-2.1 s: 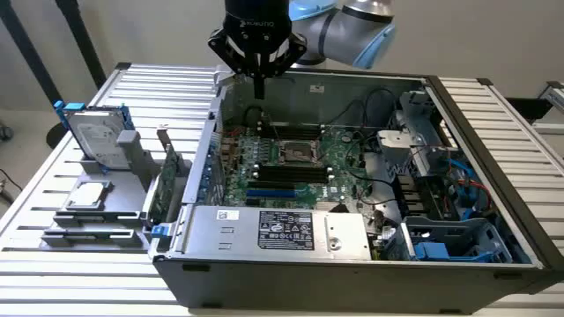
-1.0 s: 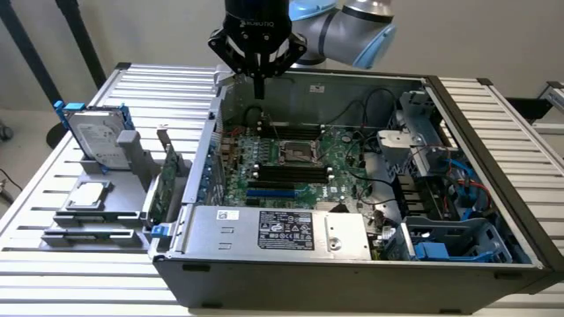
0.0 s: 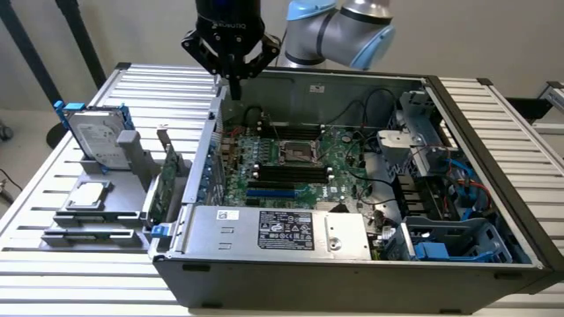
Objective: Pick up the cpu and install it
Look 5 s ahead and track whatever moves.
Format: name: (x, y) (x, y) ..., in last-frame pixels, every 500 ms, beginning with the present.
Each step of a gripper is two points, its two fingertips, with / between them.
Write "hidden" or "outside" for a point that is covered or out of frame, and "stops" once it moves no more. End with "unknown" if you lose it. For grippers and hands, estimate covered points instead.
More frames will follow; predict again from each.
gripper: (240, 96)/(240, 96) (225, 97)/(224, 97) (209, 99)/(209, 98) (194, 100)/(193, 100) (178, 101)/(178, 101) (163, 103)/(163, 103) (148, 104)/(148, 104) (133, 106)/(133, 106) (119, 108)/(118, 108) (104, 109)/(104, 109) (90, 111)/(89, 111)

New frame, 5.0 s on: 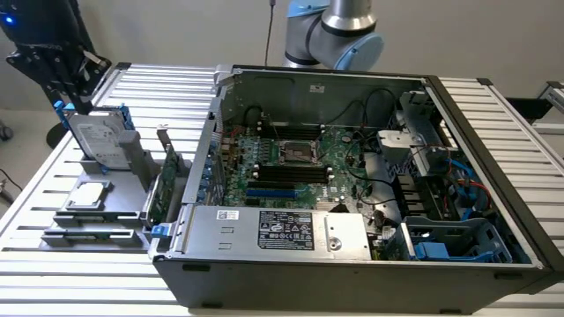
gripper: (90, 111)/(89, 111) (76, 113)/(76, 112) (66, 112)/(65, 112) stops

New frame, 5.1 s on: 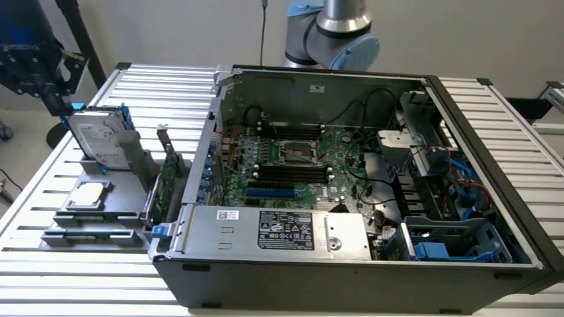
gripper: (69, 113)/(62, 113) (77, 113)/(54, 113) (84, 116)/(50, 116) (89, 120)/(52, 121) (91, 125)/(55, 125) (90, 131)/(55, 131) (89, 137)/(53, 137) (87, 145)/(52, 145) (87, 152)/(52, 153) (88, 159)/(53, 159) (89, 164)/(54, 165)

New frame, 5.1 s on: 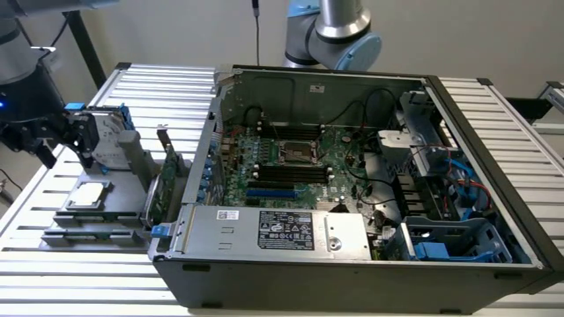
gripper: (89, 165)/(54, 165) (91, 170)/(57, 170) (93, 174)/(59, 174) (94, 178)/(61, 178) (97, 182)/(64, 182) (99, 185)/(66, 185) (101, 188)/(69, 188) (103, 190)/(72, 190) stops

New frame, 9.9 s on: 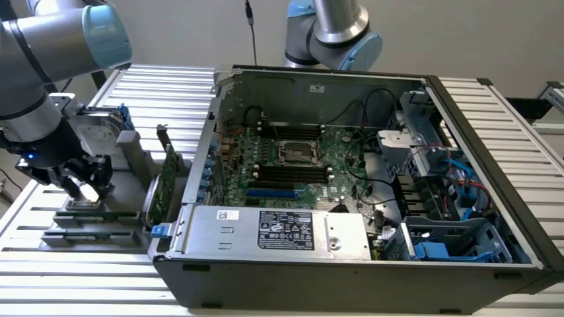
silver square CPU: (87, 194) (86, 192) (83, 187) (78, 180) (73, 172) (68, 164) (65, 155) (65, 146) (72, 136) (81, 126) (92, 115)
gripper: (103, 196)/(77, 196) (102, 195)/(77, 195) (100, 192)/(74, 192) (95, 184)/(69, 184) (90, 176)/(63, 176) (85, 167)/(57, 167) (83, 157)/(54, 157) (86, 147)/(56, 147) (94, 137)/(62, 136) (103, 126)/(70, 125) (113, 115)/(80, 114)

